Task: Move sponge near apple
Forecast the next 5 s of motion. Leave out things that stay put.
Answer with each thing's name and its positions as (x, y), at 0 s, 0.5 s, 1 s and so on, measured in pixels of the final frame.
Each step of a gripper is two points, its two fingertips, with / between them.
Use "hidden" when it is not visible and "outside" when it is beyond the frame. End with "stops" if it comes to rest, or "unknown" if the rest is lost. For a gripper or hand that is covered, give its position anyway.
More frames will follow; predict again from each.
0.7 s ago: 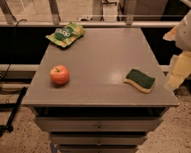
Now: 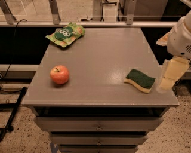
green and yellow sponge: (140, 81) (140, 81) (140, 81) (139, 81) (138, 80) (138, 76) (129, 76) (114, 75) (97, 74) (88, 77) (85, 79)
robot gripper: (160, 91)/(157, 43) (148, 96)/(148, 54) (140, 96)/(143, 61) (137, 92)/(140, 65) (135, 86)/(137, 70) (134, 81)/(136, 65) (126, 81)/(127, 65) (112, 81)/(112, 64) (95, 80)/(95, 63) (86, 83)/(86, 66) (83, 85)/(83, 68)

